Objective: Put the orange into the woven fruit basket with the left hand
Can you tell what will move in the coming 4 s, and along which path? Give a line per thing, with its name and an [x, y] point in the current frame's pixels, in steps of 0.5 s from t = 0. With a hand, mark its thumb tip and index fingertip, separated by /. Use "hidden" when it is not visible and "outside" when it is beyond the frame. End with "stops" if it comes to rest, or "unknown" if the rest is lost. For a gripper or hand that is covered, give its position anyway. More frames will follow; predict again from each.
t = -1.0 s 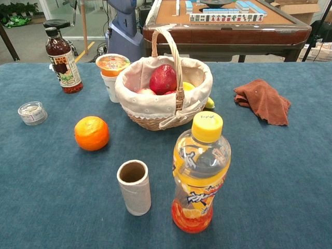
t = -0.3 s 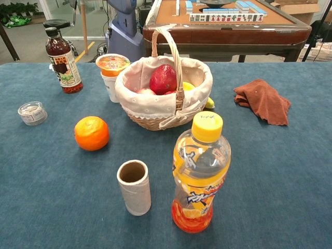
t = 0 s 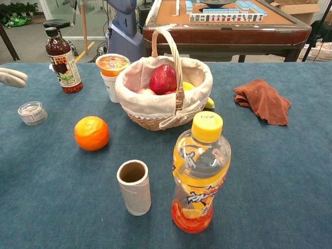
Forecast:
orange: [92, 133] [92, 133] [92, 133] [92, 133] [75, 118] [85, 81] [123, 63] [160, 78] [151, 84]
left robot hand: [0, 140]/[24, 85] [31, 148]/[69, 99] [61, 151]/[93, 107] [80, 149]/[103, 117] [69, 135]/[88, 103] [80, 101]/[97, 63] [120, 82]/[134, 45] [120, 80]/[131, 34] [33, 86]/[41, 37]

